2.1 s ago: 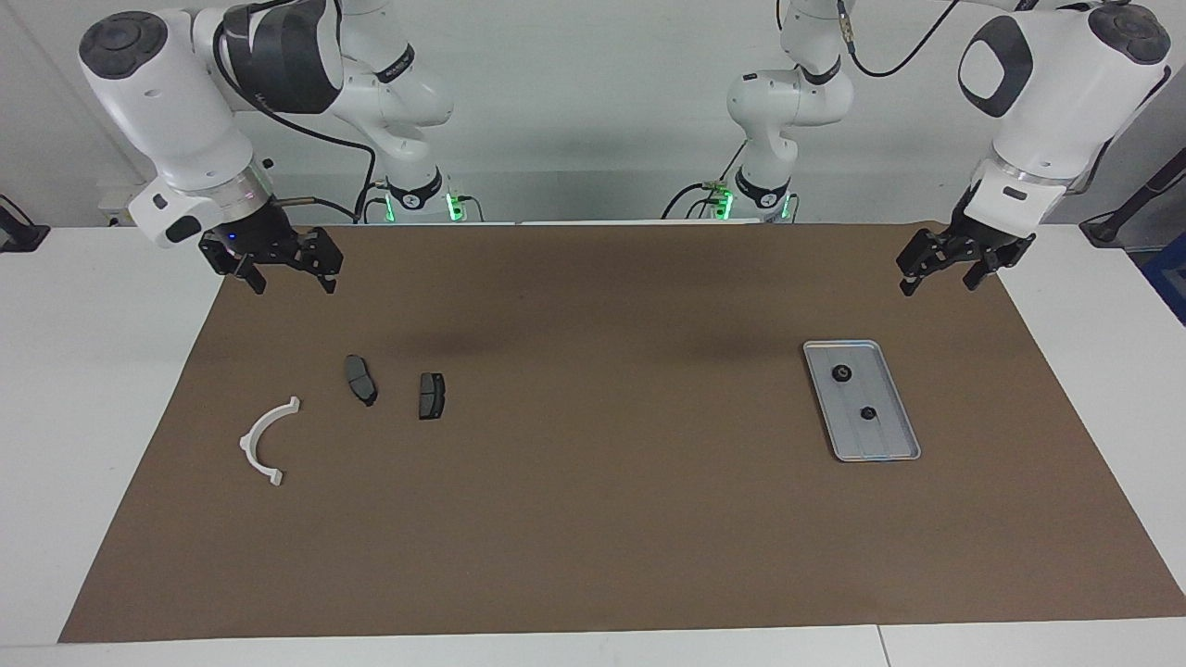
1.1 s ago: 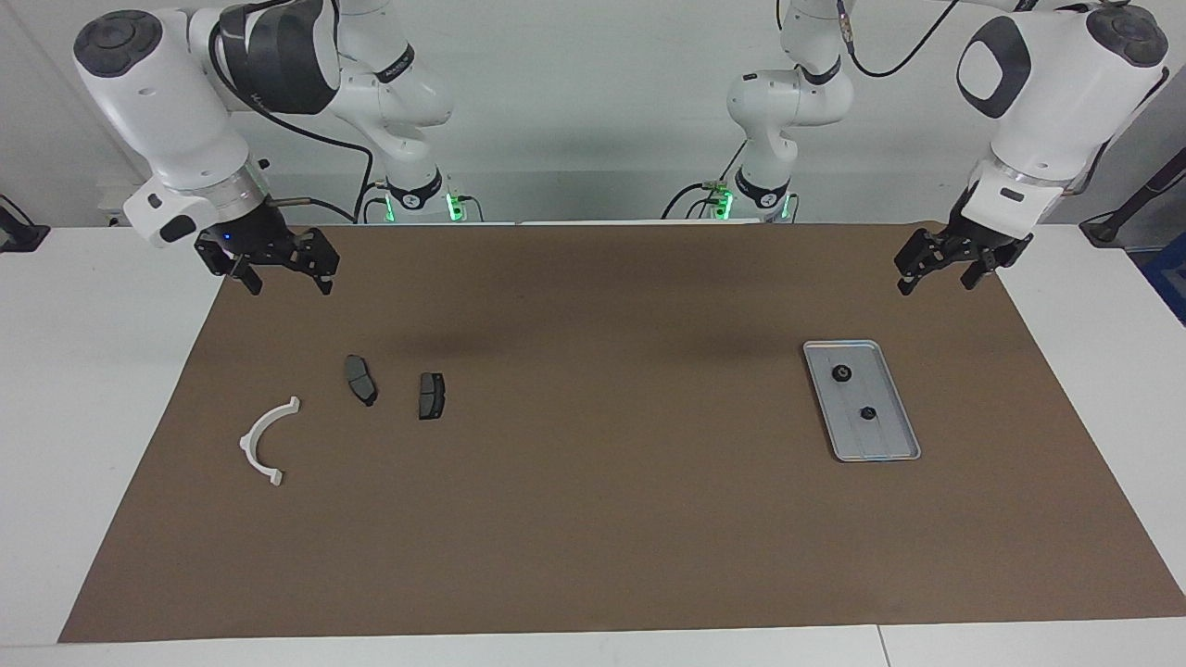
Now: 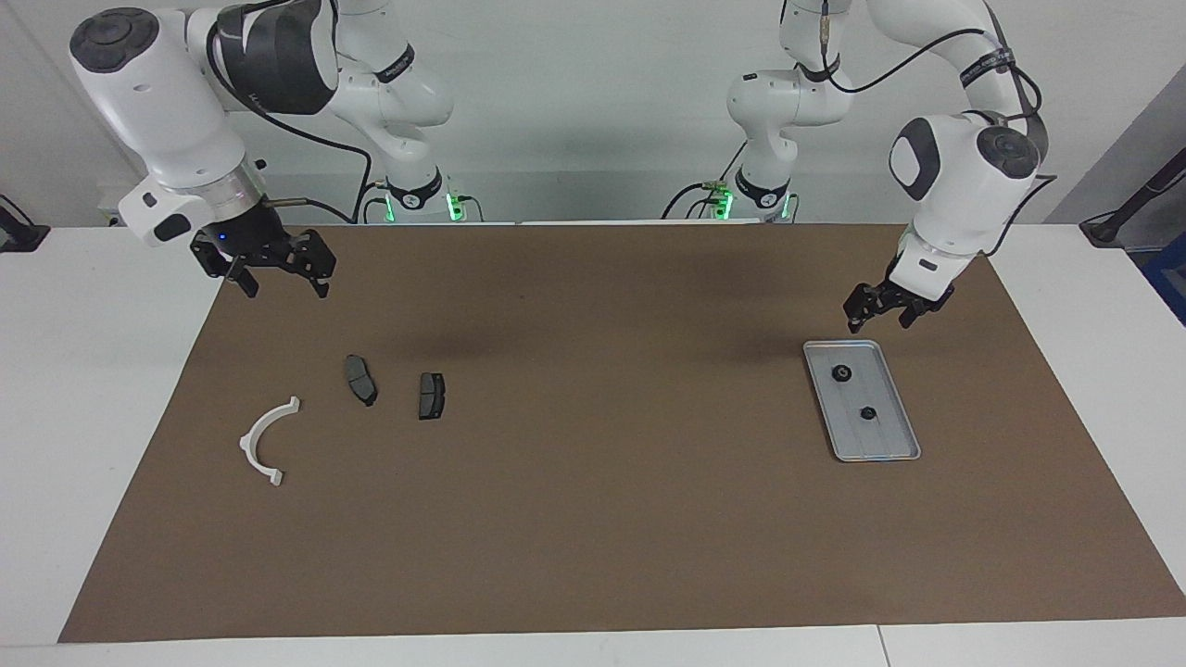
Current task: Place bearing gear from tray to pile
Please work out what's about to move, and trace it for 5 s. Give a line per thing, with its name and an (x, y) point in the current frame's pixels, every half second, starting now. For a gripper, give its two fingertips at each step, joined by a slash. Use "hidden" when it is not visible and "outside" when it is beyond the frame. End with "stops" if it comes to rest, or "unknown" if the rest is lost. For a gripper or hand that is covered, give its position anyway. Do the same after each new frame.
larger black bearing gear: (841, 372) (841, 372) (841, 372) (841, 372) (841, 372) (841, 372) (768, 370) (677, 367) (635, 384) stops
robot's left gripper: (856, 329)/(904, 324) (837, 364)/(871, 359) (833, 379)/(865, 374) (831, 381)/(863, 375) (833, 381)/(860, 376) (838, 381)/(855, 378) (777, 380)/(793, 374) (638, 384)/(654, 376) (628, 400)/(643, 391) (626, 397)/(643, 388) (643, 400)/(683, 376)
robot's right gripper: (257, 292)/(322, 293) (251, 297)/(317, 298) (253, 299)/(318, 299) (258, 300)/(322, 300) (243, 298)/(309, 296) (245, 294)/(310, 291) (245, 293)/(311, 290) (241, 285)/(306, 278) (251, 275)/(316, 265) (274, 276)/(339, 264) (278, 263)/(343, 254)

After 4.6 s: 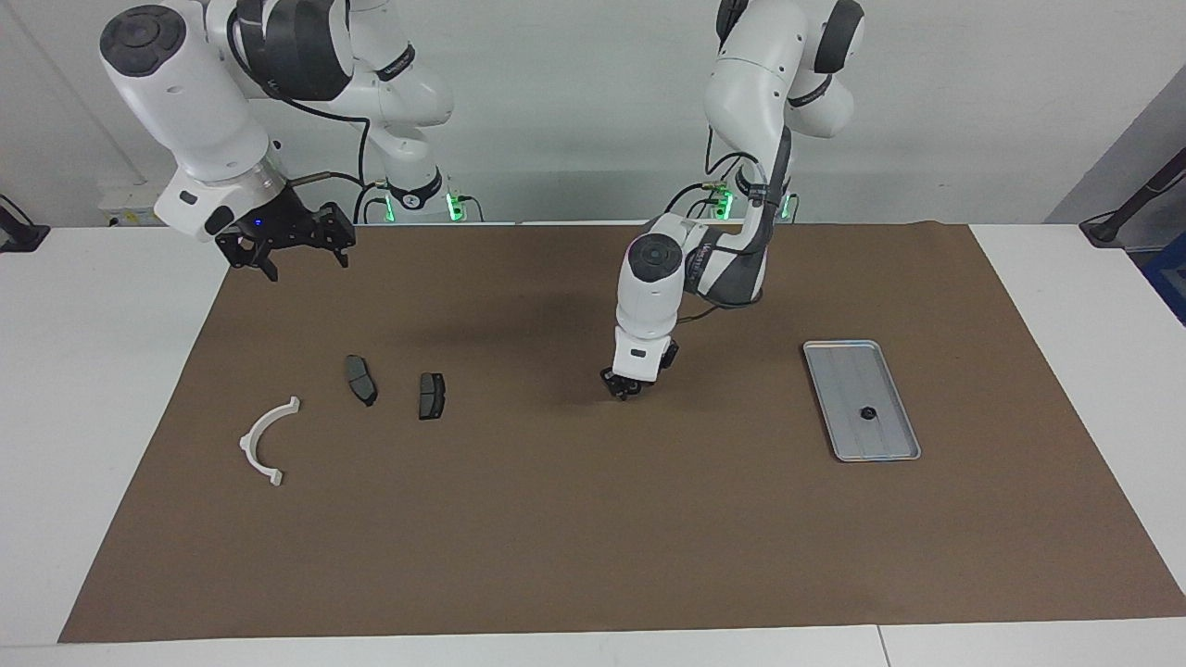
smaller black bearing gear: (867, 413) (867, 413) (867, 413) (867, 413) (867, 413) (867, 413) (867, 413) (865, 413) (851, 413) (836, 413) (836, 413)
robot's left gripper: (623, 398)/(646, 385) (670, 395)/(712, 373) (793, 387)/(841, 376) (838, 405)/(882, 398) (851, 419)/(890, 412) (847, 417)/(885, 411) (851, 418)/(877, 413) (860, 418)/(873, 416) (857, 420)/(868, 418) (829, 418)/(840, 415) (835, 418)/(847, 415)
robot's right gripper: (277, 276)/(342, 263) (278, 261)/(344, 252) (399, 290)/(462, 286) (505, 337)/(562, 336) (564, 357)/(618, 361) (601, 369)/(652, 378) (616, 369)/(667, 377) (614, 382)/(664, 390) (608, 379)/(658, 386) stops

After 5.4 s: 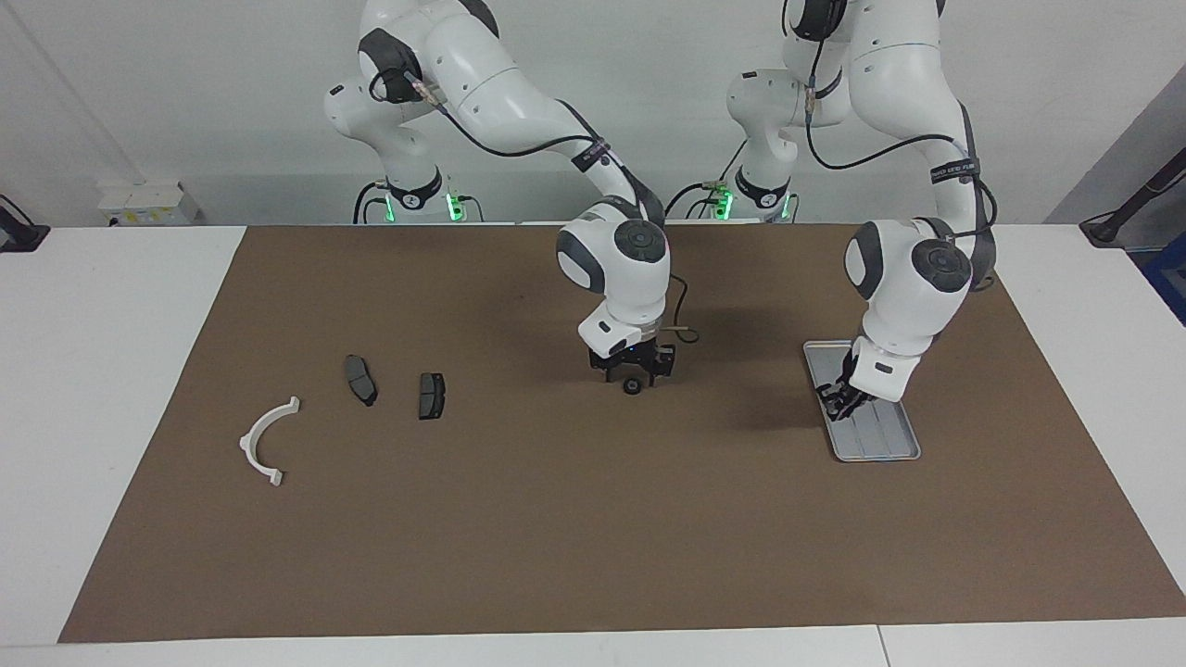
larger black bearing gear: (632, 385) (632, 385) (626, 382) (532, 379) (426, 383) (342, 393) (338, 402) (340, 415) (342, 423) stops
smaller black bearing gear: (836, 413) (836, 413) (830, 413) (726, 401) (647, 384) (586, 402) stops
robot's left gripper: (835, 418)/(846, 415) (834, 418)/(845, 414) (822, 419)/(833, 415) (716, 407)/(726, 401) (604, 380)/(615, 375) (590, 410)/(600, 403) (588, 413)/(597, 406) (589, 416)/(602, 406) (642, 405)/(679, 372) (816, 314)/(860, 289) (898, 266)/(947, 249)
robot's right gripper: (610, 379)/(650, 384) (615, 382)/(645, 385) (615, 378)/(633, 380) (510, 373)/(531, 374) (335, 389)/(358, 384) (334, 392)/(354, 386) (326, 401)/(346, 395) (328, 419)/(348, 413) (332, 426)/(353, 420) (335, 415)/(388, 405) (486, 356)/(543, 354)

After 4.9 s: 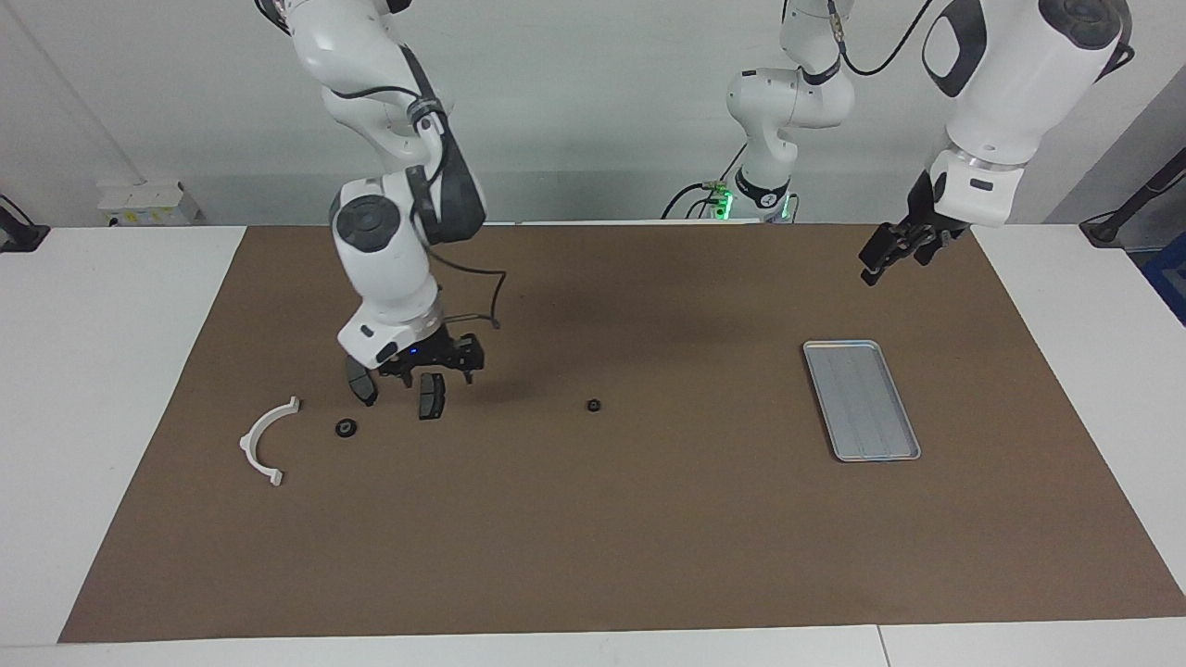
smaller black bearing gear: (593, 404) (593, 404) (593, 404) (593, 404) (593, 404) (593, 404) (549, 404) (481, 404) (414, 404) (388, 407) (384, 412)
robot's left gripper: (893, 268)/(943, 251) (921, 263)/(972, 249) (914, 262)/(965, 248) (912, 262)/(964, 248) (909, 262)/(960, 249) (887, 262)/(942, 252) stops
robot's right gripper: (472, 361)/(528, 359) (554, 357)/(608, 358) (560, 393)/(612, 394) (570, 405)/(621, 405) (569, 410)/(618, 409) (574, 408)/(616, 408) (571, 408)/(583, 408) (460, 402)/(475, 401) (384, 407)/(398, 405) (380, 409)/(394, 407) (378, 418)/(391, 415)

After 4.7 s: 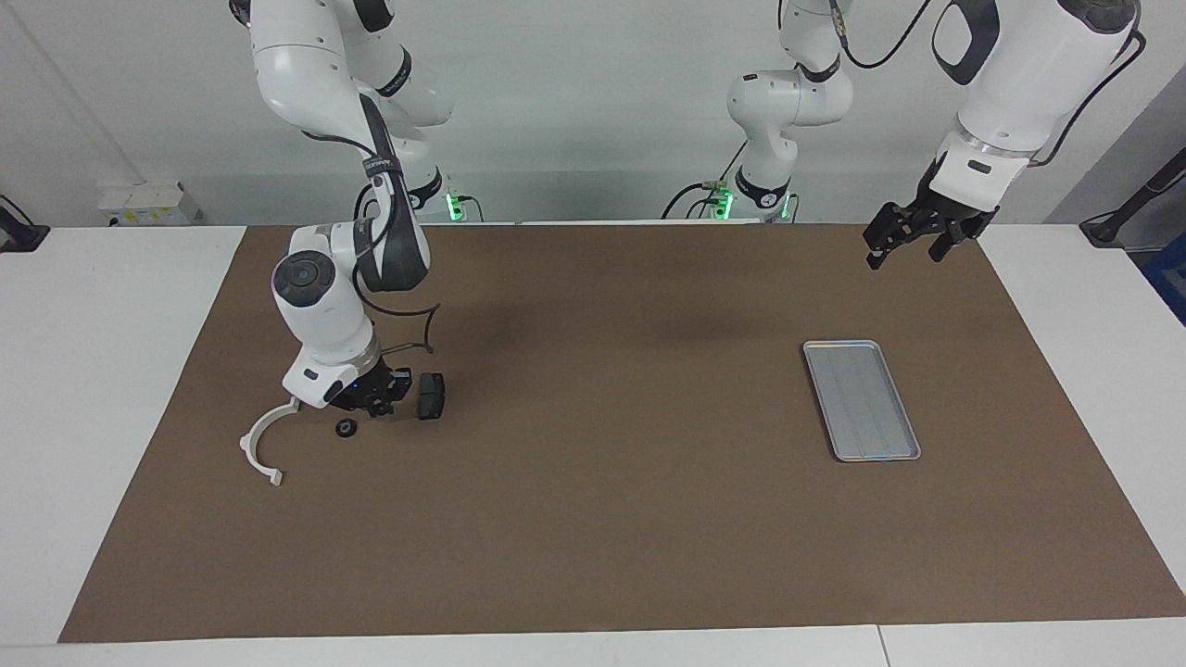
robot's right gripper: (375, 414)/(389, 411) (381, 423)/(394, 420) (381, 423)/(395, 421) (382, 424)/(396, 421) (349, 412)/(402, 402) (287, 334)/(354, 328) (214, 247)/(288, 247) (234, 225)/(303, 223) (248, 238)/(314, 236) (241, 257)/(307, 256) (238, 260)/(304, 260)

